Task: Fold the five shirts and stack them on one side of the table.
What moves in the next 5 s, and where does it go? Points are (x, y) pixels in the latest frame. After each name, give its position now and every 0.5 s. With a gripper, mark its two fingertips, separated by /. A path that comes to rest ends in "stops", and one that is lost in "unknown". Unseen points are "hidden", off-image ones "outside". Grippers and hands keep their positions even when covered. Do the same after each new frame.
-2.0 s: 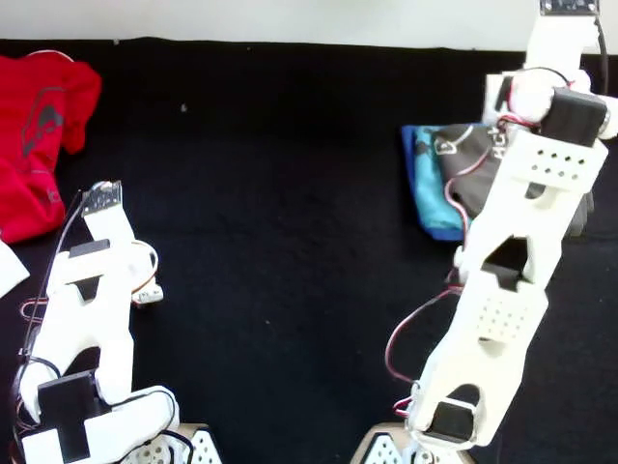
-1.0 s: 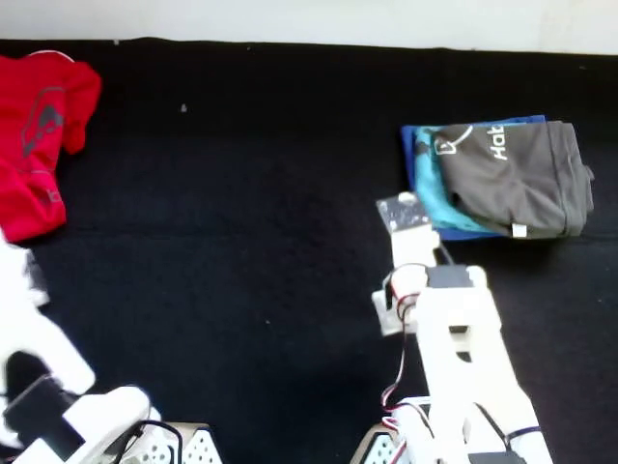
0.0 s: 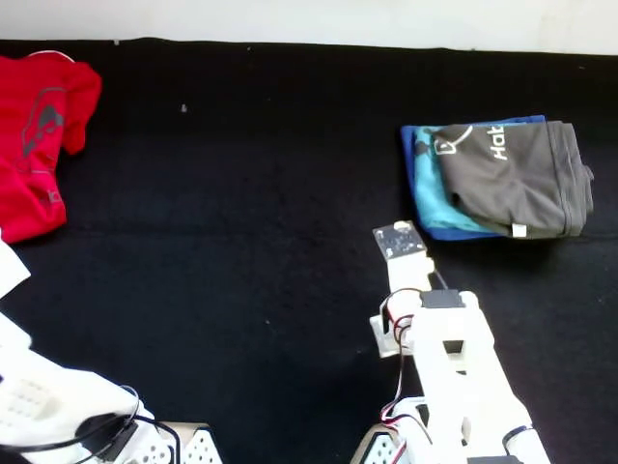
white printed T-shirt: (8, 269) (63, 258) (147, 235) (148, 239) (145, 270) (145, 274) (143, 276) (159, 263) (208, 184) (240, 151) (260, 168)
left gripper: outside outside (120, 159)/(129, 162) (78, 204)/(87, 205) (5, 286)/(13, 282) (8, 298)/(15, 294) (8, 298)/(15, 294) (37, 266)/(45, 265) (50, 164)/(60, 164) (49, 110)/(59, 110) (57, 132)/(67, 132)
right gripper: (404, 309)/(414, 306) (404, 305)/(414, 303) (404, 305)/(414, 303) (388, 281)/(400, 276) (332, 230)/(350, 221) (218, 222)/(241, 208) (214, 242)/(223, 236) (252, 182)/(261, 177) (379, 75)/(389, 73) (450, 38)/(462, 36) (472, 32)/(485, 31)

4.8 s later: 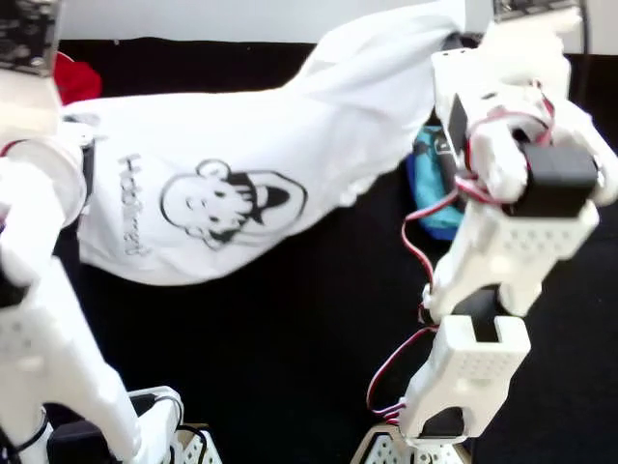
white printed T-shirt: (259, 160) (262, 180) (211, 238) (190, 253) (189, 254) (204, 251) (251, 240) (273, 233) (282, 230) stops
left gripper: (54, 118)/(64, 118) (61, 153)/(71, 154) (64, 188)/(73, 189) (61, 246)/(70, 246) (53, 260)/(63, 259) (66, 263)/(76, 263) (105, 266)/(115, 267) (131, 271)/(140, 272) (140, 272)/(149, 273) stops
right gripper: (456, 37)/(468, 35) (497, 25)/(510, 25) (511, 18)/(524, 21) (359, 150)/(379, 143) (263, 270)/(282, 255) (284, 247)/(293, 242) (360, 171)/(371, 167) (383, 154)/(399, 150) (370, 205)/(389, 199) (339, 289)/(359, 279) (345, 284)/(358, 277)

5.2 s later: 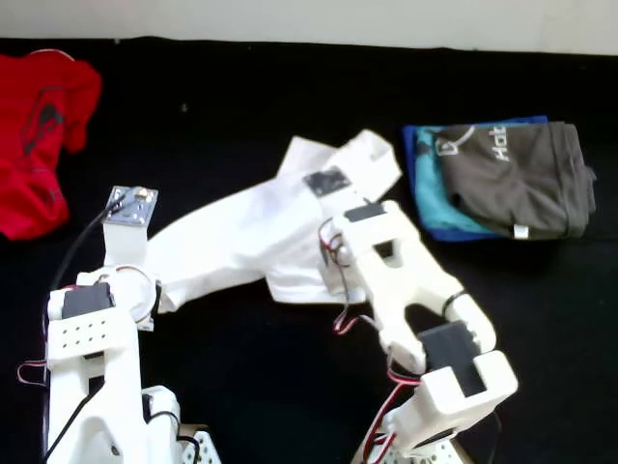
white printed T-shirt: (283, 229) (282, 228) (282, 238) (280, 238) (280, 236) (285, 223) (297, 194) (326, 196) (318, 198) (299, 198) (303, 215)
left gripper: (139, 271)/(148, 272) (140, 273)/(149, 274) (139, 271)/(148, 272) (139, 271)/(148, 272) (138, 270)/(147, 271) (129, 248)/(138, 250) (108, 198)/(118, 200) (76, 163)/(88, 166) (67, 159)/(78, 162) (64, 162)/(74, 164) (27, 207)/(39, 212)
right gripper: (348, 281)/(357, 276) (379, 244)/(388, 241) (379, 284)/(394, 279) (358, 289)/(376, 282) (373, 279)/(383, 275) (402, 217)/(413, 214) (435, 97)/(449, 95) (502, 32)/(547, 31) (486, 30)/(533, 28) (447, 41)/(488, 37) (480, 62)/(535, 60)

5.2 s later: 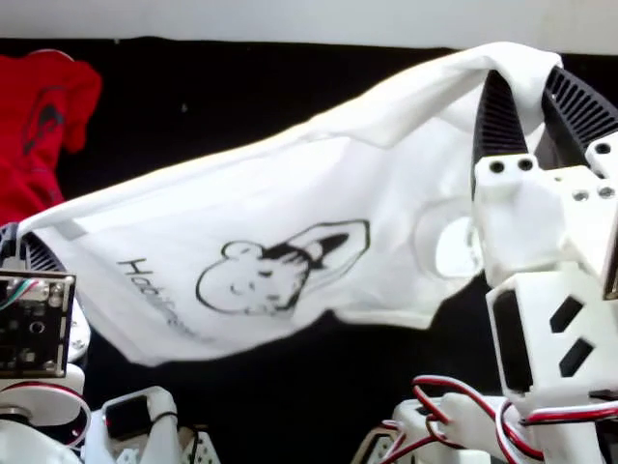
white printed T-shirt: (304, 222) (295, 213) (256, 160) (246, 174) (256, 192) (266, 211) (266, 212) (267, 214) (268, 216) (266, 218) (264, 219)
left gripper: (13, 225)/(25, 231) (56, 166)/(67, 168) (44, 97)/(54, 99) (73, 108)/(83, 110) (96, 142)/(105, 144) (118, 176)/(127, 178) (121, 216)/(130, 219) (131, 256)/(139, 260) (135, 269)/(149, 274) (136, 269)/(159, 274) (128, 254)/(151, 260)
right gripper: (493, 71)/(553, 70) (432, 10)/(473, 6) (392, 4)/(413, 0) (367, 44)/(384, 41) (369, 96)/(385, 92) (372, 147)/(385, 144) (374, 177)/(388, 174) (387, 220)/(400, 217) (392, 240)/(408, 237) (389, 245)/(410, 240) (381, 222)/(404, 217)

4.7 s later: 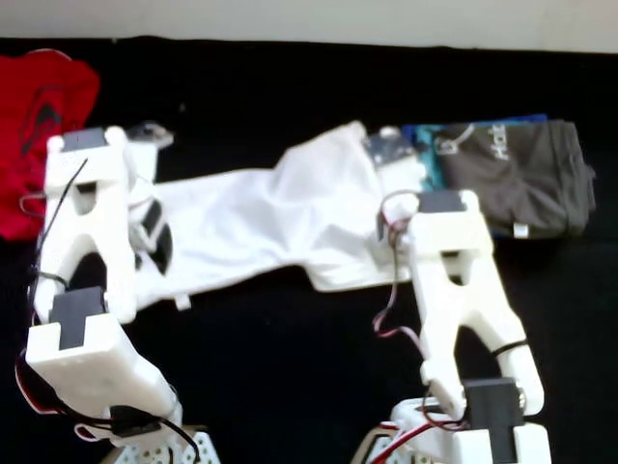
white printed T-shirt: (266, 218) (262, 219) (259, 219) (256, 219) (257, 216) (249, 205) stops
left gripper: (136, 269)/(162, 274) (122, 245)/(143, 251) (108, 221)/(124, 228) (103, 208)/(116, 213) (131, 215)/(140, 218) (107, 205)/(116, 207) (109, 222)/(121, 222) (110, 238)/(126, 237) (112, 252)/(129, 250) stops
right gripper: (388, 246)/(411, 242) (376, 206)/(399, 201) (364, 165)/(387, 160) (355, 133)/(375, 128) (349, 150)/(359, 146) (363, 151)/(374, 146) (352, 145)/(367, 139) (341, 140)/(359, 133) (326, 158)/(348, 149) (302, 248)/(324, 236) (297, 259)/(317, 244)

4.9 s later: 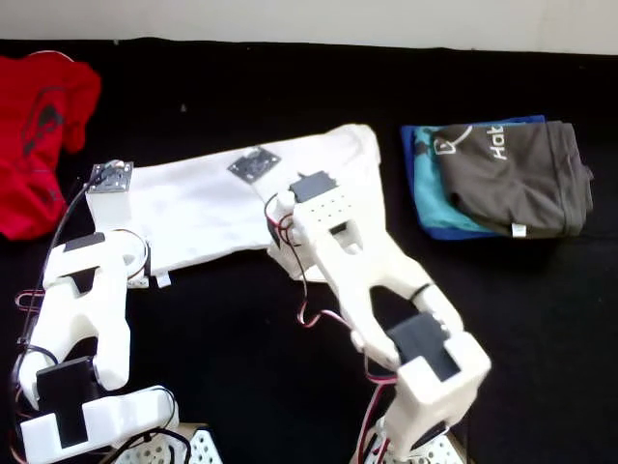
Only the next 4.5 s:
white printed T-shirt: (249, 205) (249, 205) (249, 205) (249, 205) (241, 197) (237, 192) stops
right gripper: (296, 255)/(317, 241) (300, 272)/(316, 257) (311, 267)/(319, 258) (329, 248)/(336, 240) (334, 198)/(342, 191) (332, 144)/(342, 140) (336, 133)/(346, 130) (314, 152)/(331, 147) (317, 155)/(333, 153) (326, 141)/(339, 138)

